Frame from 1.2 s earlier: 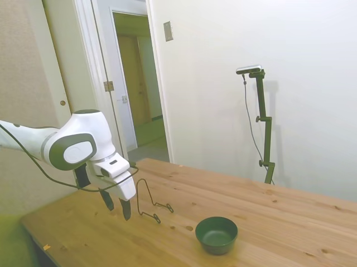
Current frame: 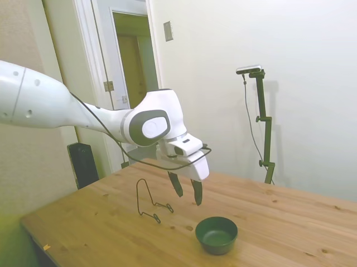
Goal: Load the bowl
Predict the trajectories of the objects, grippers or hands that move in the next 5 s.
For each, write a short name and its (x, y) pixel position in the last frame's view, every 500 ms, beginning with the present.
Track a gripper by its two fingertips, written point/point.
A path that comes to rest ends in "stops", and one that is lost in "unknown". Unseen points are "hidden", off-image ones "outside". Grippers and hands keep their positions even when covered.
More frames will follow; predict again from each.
dark green bowl: (216, 235) (216, 235) (216, 235) (216, 235) (216, 235) (215, 234) (210, 230) (184, 203) (172, 194) (161, 185) (155, 184)
gripper: (198, 201)/(182, 194) (211, 215)/(194, 209) (212, 224)/(194, 218) (212, 229)/(195, 223) (212, 229)/(195, 223) (205, 224)/(194, 221) (199, 223)/(196, 223) (178, 201)/(178, 201) (137, 170)/(137, 170) (147, 167)/(147, 167) (149, 172)/(149, 172)

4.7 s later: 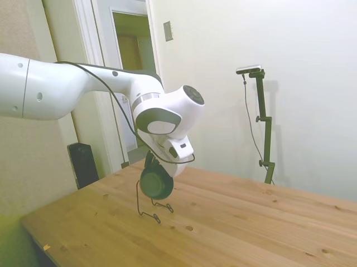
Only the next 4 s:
dark green bowl: (157, 182) (155, 186) (150, 191) (150, 194) (152, 197) stops
gripper: (148, 169)/(148, 169) (147, 173)/(147, 173) (143, 178)/(143, 178) (143, 181)/(143, 181) (146, 184)/(146, 184) (147, 187)/(147, 187) (147, 187)/(147, 187) (149, 189)/(148, 188) (149, 190)/(144, 184)

